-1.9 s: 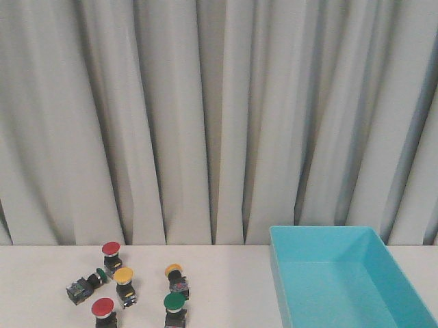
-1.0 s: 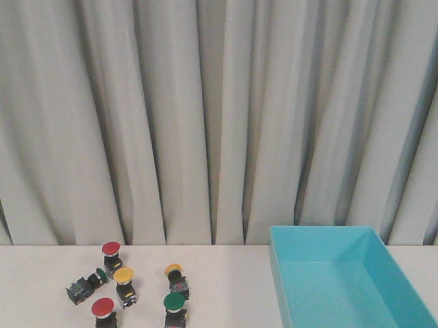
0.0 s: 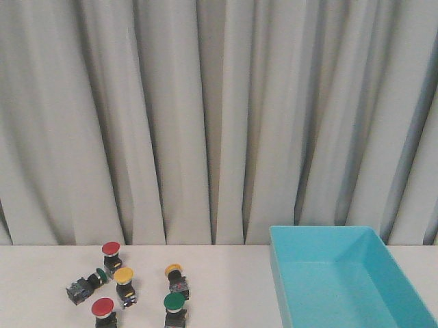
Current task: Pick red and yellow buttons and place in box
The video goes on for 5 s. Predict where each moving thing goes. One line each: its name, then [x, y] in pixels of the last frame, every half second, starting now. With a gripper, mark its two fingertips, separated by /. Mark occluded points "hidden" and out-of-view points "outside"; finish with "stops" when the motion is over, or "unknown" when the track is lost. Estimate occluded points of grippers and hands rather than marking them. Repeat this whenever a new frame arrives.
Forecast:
robot's left gripper: outside outside outside [62, 257]/[85, 256] [94, 262]/[114, 262] [97, 283]/[117, 283] [96, 299]/[116, 300] [96, 305]/[115, 306] [95, 305]/[115, 306] [98, 307]/[114, 307] [98, 308]/[114, 308]

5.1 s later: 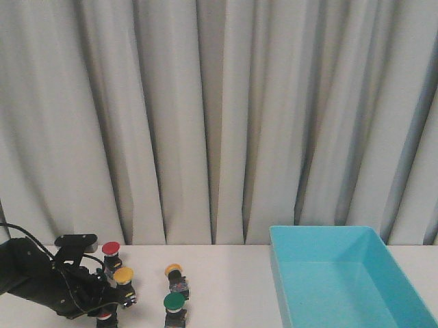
red push button: [105, 315] [106, 309] [111, 280] [135, 266] [160, 253] [176, 242] [178, 239] [179, 239] [178, 239] [176, 238] [174, 237]
robot's left gripper: [98, 308]/[114, 309] [97, 293]/[113, 294] [99, 258]/[115, 259] [117, 242]/[131, 241] [135, 230]/[146, 228] [150, 217]/[157, 212] [152, 214]/[159, 208] stops
robot's right gripper: outside outside outside [349, 222]/[378, 203] [284, 264]/[298, 228] [255, 254]/[267, 219] [232, 250]/[244, 216] [200, 239]/[214, 207] [193, 253]/[207, 222] [186, 262]/[199, 231] [170, 256]/[179, 237]

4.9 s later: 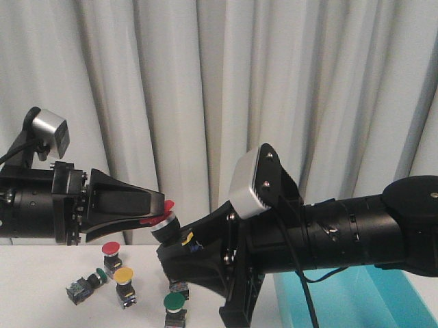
red push button: [174, 237] [174, 238] [199, 217] [269, 188] [309, 249] [330, 292] [328, 299] [327, 303] stops
robot's left gripper: [155, 213]/[160, 207] [155, 214]/[160, 207] [155, 210]/[159, 204] [151, 215]/[159, 208] [143, 234]/[153, 232] [141, 238]/[151, 236] [140, 234]/[151, 233] [117, 233]/[132, 233] [65, 255]/[92, 259] [80, 244]/[106, 245] [95, 249]/[119, 249]
robot's right gripper: [169, 263]/[179, 240] [171, 256]/[179, 237] [180, 251]/[189, 235] [295, 181]/[307, 173] [328, 256]/[340, 252] [324, 305]/[335, 303] [320, 299]/[339, 297] [333, 212]/[358, 211] [373, 169]/[401, 163] [405, 325]/[434, 305] outside/[428, 327]

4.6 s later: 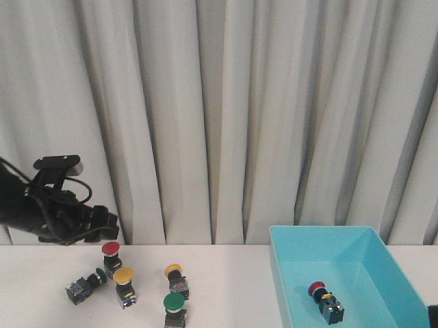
yellow push button: [125, 287] [125, 287] [125, 287] [125, 287] [125, 287] [125, 287] [124, 288] [124, 288] [135, 236] [183, 194] [191, 186]
robot's left gripper: [88, 232]/[113, 233] [97, 252]/[121, 252] [110, 266]/[133, 267] [112, 263]/[134, 263] [113, 273]/[135, 273] [114, 272]/[135, 273] [117, 273]/[132, 274] [117, 274]/[132, 275] [124, 221]/[139, 219] [165, 175]/[175, 168] [170, 165]/[178, 156]
robot's right gripper: outside/[428, 324] outside/[428, 327] outside/[429, 326] outside/[429, 326] outside/[429, 326] outside/[429, 326] outside/[429, 326] outside/[428, 326] [404, 327]/[434, 309] [358, 222]/[383, 203] [299, 170]/[312, 150]

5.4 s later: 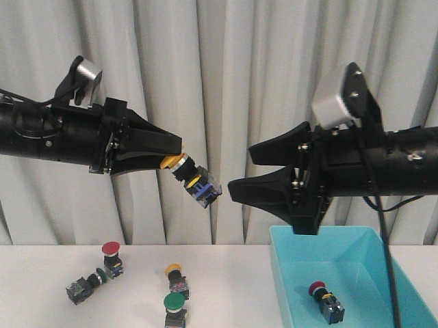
yellow push button: [192, 178] [190, 167] [203, 172] [203, 173] [203, 174] [203, 174] [201, 174] [200, 175] [229, 157] [260, 139] [292, 139]
robot's left gripper: [171, 156]/[179, 147] [167, 143]/[175, 133] [182, 148]/[189, 139] [181, 149]/[189, 139] [181, 149]/[189, 139] [181, 149]/[189, 139] [181, 149]/[189, 139] [181, 149]/[189, 140] [181, 149]/[189, 139] [180, 150]/[191, 136] [165, 173]/[178, 167]
robot's right gripper: [237, 185]/[251, 159] [225, 190]/[240, 165] [224, 192]/[237, 166] [223, 188]/[238, 163] [218, 177]/[231, 153] [215, 185]/[228, 163] [213, 189]/[225, 166] [212, 195]/[219, 181] [212, 194]/[219, 180] [218, 170]/[228, 159] [312, 158]/[327, 152]

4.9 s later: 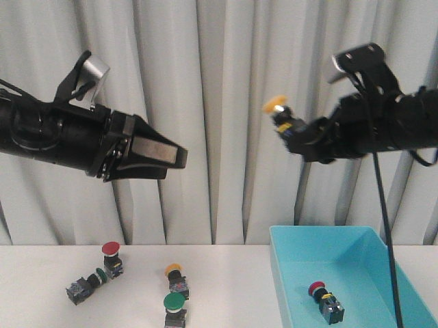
yellow push button: [285, 123] [325, 226] [342, 275] [348, 297] [349, 301] stops
robot's left gripper: [168, 168]/[182, 161] [163, 178]/[170, 176] [162, 179]/[168, 178] [154, 187]/[160, 187] [142, 193]/[146, 194] [80, 234]/[80, 234] outside outside outside outside outside
robot's right gripper: [293, 144]/[308, 137] [331, 248]/[346, 244] [345, 301]/[361, 297] [343, 305]/[364, 301] [342, 252]/[363, 251] [352, 153]/[352, 153] [437, 287]/[437, 287] outside stops

